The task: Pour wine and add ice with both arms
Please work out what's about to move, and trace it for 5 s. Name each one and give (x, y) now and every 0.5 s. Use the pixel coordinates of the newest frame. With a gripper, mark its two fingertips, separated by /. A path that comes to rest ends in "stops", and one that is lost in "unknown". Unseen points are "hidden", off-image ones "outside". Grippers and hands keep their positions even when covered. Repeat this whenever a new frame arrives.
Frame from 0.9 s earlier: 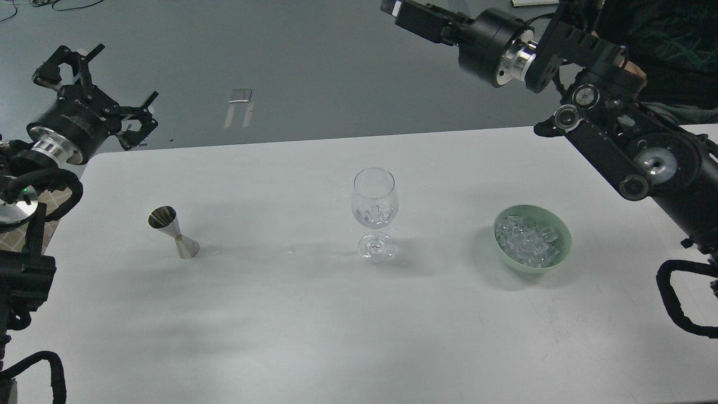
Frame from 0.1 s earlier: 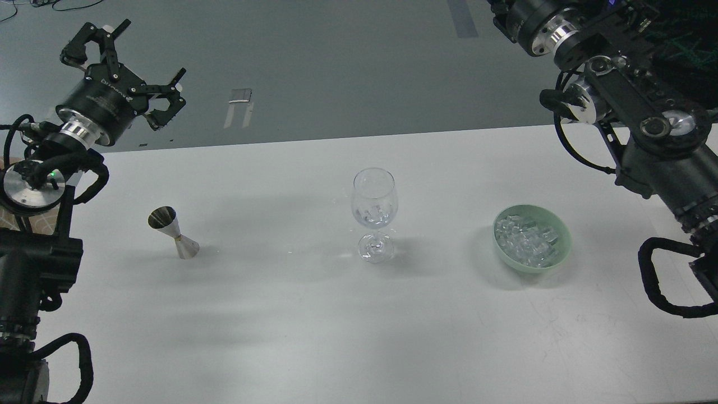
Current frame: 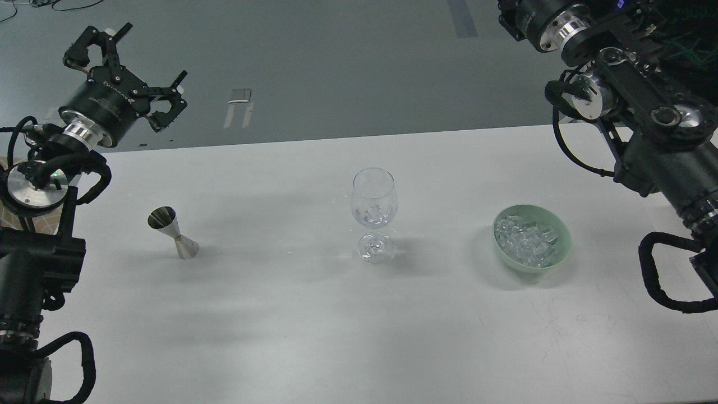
robot's left gripper: (130, 26)/(181, 70) (119, 7)/(176, 49) (98, 1)/(162, 38) outside/(160, 36) (114, 7)/(174, 44) (131, 8)/(189, 46) (154, 19)/(206, 59) (133, 10)/(190, 46) outside/(213, 38) (187, 8)/(238, 50) (171, 6)/(225, 45)

